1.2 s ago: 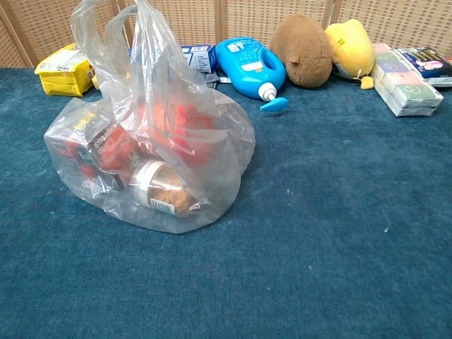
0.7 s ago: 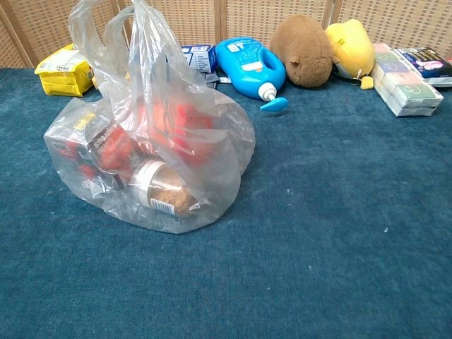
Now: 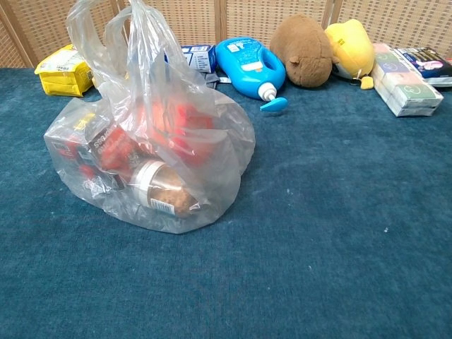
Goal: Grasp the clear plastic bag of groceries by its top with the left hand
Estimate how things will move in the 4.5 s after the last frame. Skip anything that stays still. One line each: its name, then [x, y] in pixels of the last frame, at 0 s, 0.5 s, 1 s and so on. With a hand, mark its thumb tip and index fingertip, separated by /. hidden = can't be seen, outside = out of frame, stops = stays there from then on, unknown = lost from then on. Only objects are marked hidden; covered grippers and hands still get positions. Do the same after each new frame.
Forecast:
clear plastic bag of groceries: [148, 134] [148, 134] [148, 134] [149, 135] [150, 136] [151, 136] [151, 135] [151, 131] [145, 121] [128, 103]
left five-fingered robot hand: outside [0, 0]/[64, 13] [0, 0]/[77, 11] [18, 0]/[109, 17] [50, 0]/[145, 25] [83, 0]/[175, 23] [105, 0]/[191, 18] [118, 0]/[200, 0] [109, 0]/[187, 0] outside

